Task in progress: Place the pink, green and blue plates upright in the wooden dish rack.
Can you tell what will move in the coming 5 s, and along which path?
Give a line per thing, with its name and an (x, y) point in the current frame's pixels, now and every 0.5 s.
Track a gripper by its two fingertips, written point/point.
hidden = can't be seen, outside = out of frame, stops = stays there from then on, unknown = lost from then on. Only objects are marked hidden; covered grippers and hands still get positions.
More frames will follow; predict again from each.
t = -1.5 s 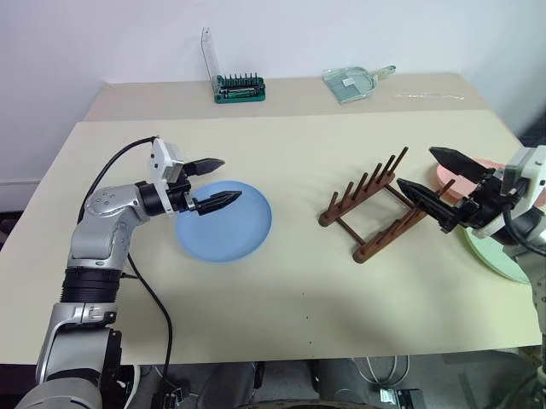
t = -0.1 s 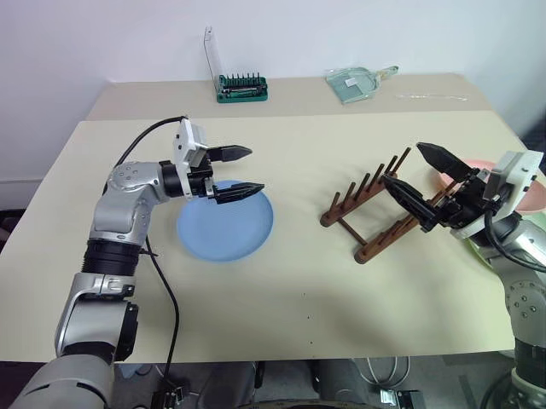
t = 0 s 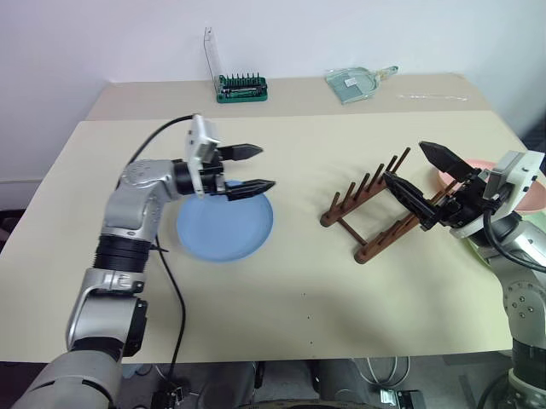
wooden dish rack: (381, 210) (381, 210) (381, 210) (385, 207) (392, 204) (392, 204) (392, 204) (392, 204) (392, 204) (392, 204) (392, 198)
left gripper: (264, 150)/(276, 183) (301, 191)/(314, 223) (339, 232)/(352, 263) (358, 251)/(368, 271) (357, 249)/(365, 261) (350, 234)/(369, 265) (367, 245)/(386, 278) (368, 239)/(384, 265) (368, 239)/(382, 260) (372, 239)/(388, 265) (371, 241)/(377, 250)
right gripper: (419, 142)/(384, 172) (439, 148)/(400, 177) (459, 154)/(417, 181) (469, 159)/(425, 186) (472, 163)/(425, 190) (468, 164)/(422, 191) (467, 167)/(422, 193) (467, 170)/(421, 195) stops

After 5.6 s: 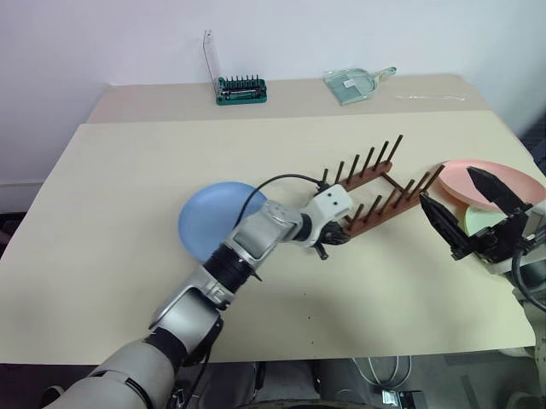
wooden dish rack: (374, 190) (383, 205) (384, 218) (384, 223) (384, 223) (384, 223) (384, 223) (384, 222) (384, 214) (378, 199) (374, 185)
left gripper: (346, 234)/(350, 239) (340, 240)/(343, 245) (334, 238)/(336, 257) (324, 219)/(327, 250) (324, 212)/(328, 235) (343, 245)/(344, 249) (342, 263)/(343, 267) (340, 263)/(342, 268) (341, 251)/(343, 255) (339, 236)/(341, 240) (337, 220)/(338, 224)
right gripper: (467, 167)/(420, 193) (462, 162)/(416, 190) (462, 163)/(416, 191) (460, 161)/(414, 189) (444, 177)/(413, 197) (418, 222)/(415, 226) (409, 262)/(406, 266) (403, 259)/(402, 264) (389, 248)/(387, 252) (382, 231)/(380, 234) (377, 215)/(375, 219)

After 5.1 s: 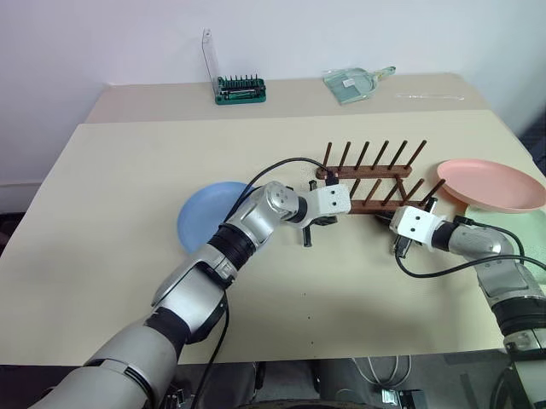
pink plate: (493, 186) (489, 184) (483, 180) (482, 178) (479, 166) (483, 116) (487, 64) (479, 70) (464, 102) (456, 109) (438, 139)
green plate: (520, 242) (517, 239) (513, 234) (512, 234) (508, 231) (503, 228) (501, 227) (507, 230) stops
left gripper: (336, 216)/(338, 221) (333, 196)/(337, 212) (311, 169)/(320, 201) (302, 160)/(310, 189) (306, 157)/(312, 188) (305, 153)/(311, 185) (301, 146)/(308, 180) (295, 142)/(301, 177) stops
right gripper: (376, 212)/(375, 216) (411, 176)/(393, 192) (472, 140)/(434, 171) (488, 161)/(455, 187) (487, 172)/(462, 194) (483, 124)/(470, 135) (497, 60)/(493, 64) (513, 51)/(508, 54) (494, 95)/(489, 97) (486, 97)/(482, 100) (466, 116)/(461, 119)

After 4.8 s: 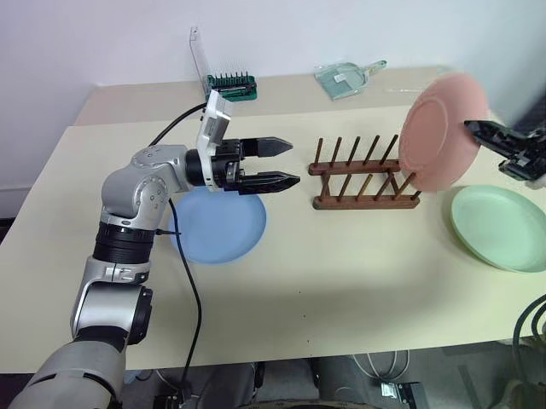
pink plate: (444, 132) (429, 148) stops
green plate: (507, 230) (507, 230) (507, 230) (507, 230) (503, 229) hidden hidden (418, 74) (399, 111) (407, 105) (403, 127)
left gripper: (293, 146)/(300, 179) (293, 146)/(301, 177) (291, 115)/(305, 148) (303, 120)/(310, 158) (303, 154)/(305, 195) (305, 148)/(309, 189) (304, 154)/(308, 193) (303, 157)/(307, 196) stops
right gripper: (468, 120)/(464, 123) (462, 111)/(457, 113) (503, 141)/(496, 144) (481, 229)/(452, 249) (476, 245)/(467, 251) outside outside (457, 49)/(452, 52) (426, 97)/(421, 100) (434, 92)/(429, 94) (426, 111)/(422, 114)

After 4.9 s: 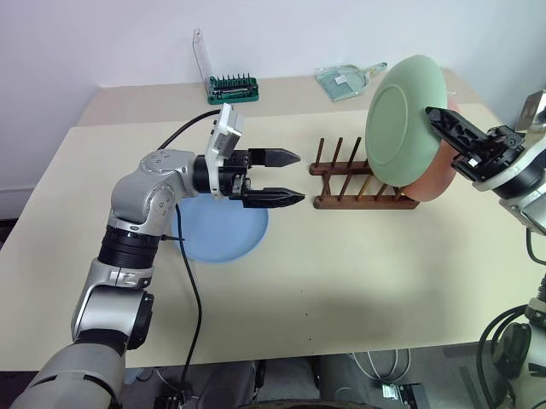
green plate: (406, 121) (392, 149) (389, 148) (385, 147) (388, 148) stops
blue plate: (219, 222) (219, 222) (219, 222) (219, 222) (219, 222) (219, 222) (222, 225) (223, 204) (236, 47) (292, 7) (337, 9)
left gripper: (300, 158)/(305, 196) (301, 157)/(306, 195) (267, 149)/(273, 170) (232, 142)/(240, 146) (183, 175)/(203, 171) (162, 211)/(189, 209) (176, 222)/(184, 223) (177, 199)/(183, 197) (200, 92)/(205, 87) (246, 55)/(245, 48) (279, 51)/(274, 43)
right gripper: (430, 107)/(426, 109) (410, 130)/(405, 132) (400, 134)/(390, 158) (390, 139)/(376, 184) (371, 145)/(357, 194) (364, 149)/(350, 196) (370, 155)/(354, 200) (368, 170)/(354, 221) (324, 99)/(300, 165) (308, 97)/(302, 86) (314, 87)/(319, 44)

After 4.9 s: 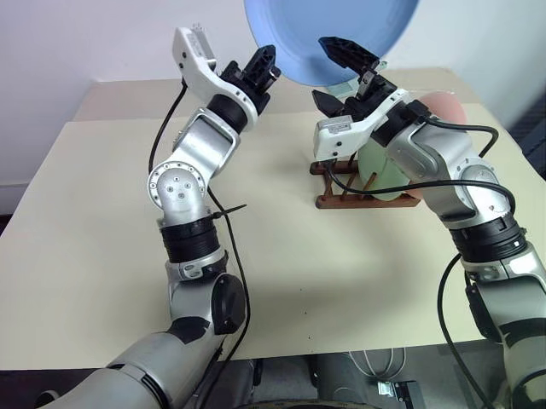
pink plate: (432, 147) (432, 147) (426, 144) (421, 142) (420, 141) (420, 141) (420, 141) (420, 141) (420, 141) (422, 143) (423, 145)
green plate: (390, 148) (390, 148) (385, 146) stops
blue plate: (332, 9) (357, 9) (359, 26) (360, 43) (355, 99) (350, 117) (341, 130) (339, 136) (337, 143) (339, 147) (340, 147)
left gripper: (277, 54)/(272, 46) (287, 39)/(283, 32) (265, 71)/(269, 87) (244, 103)/(255, 142) (244, 132)/(253, 175) (246, 124)/(256, 169) (246, 118)/(258, 161) (247, 122)/(259, 165) (249, 126)/(259, 169) (240, 153)/(249, 195) (243, 175)/(250, 217)
right gripper: (312, 90)/(319, 39) (323, 72)/(320, 66) (351, 40)/(347, 36) (378, 7)/(373, 6) (373, 63)/(368, 65) (364, 80)/(359, 82) (348, 98)/(343, 100) (360, 96)/(349, 115) (372, 94)/(354, 130) (385, 151)/(371, 201) (402, 188)/(389, 243)

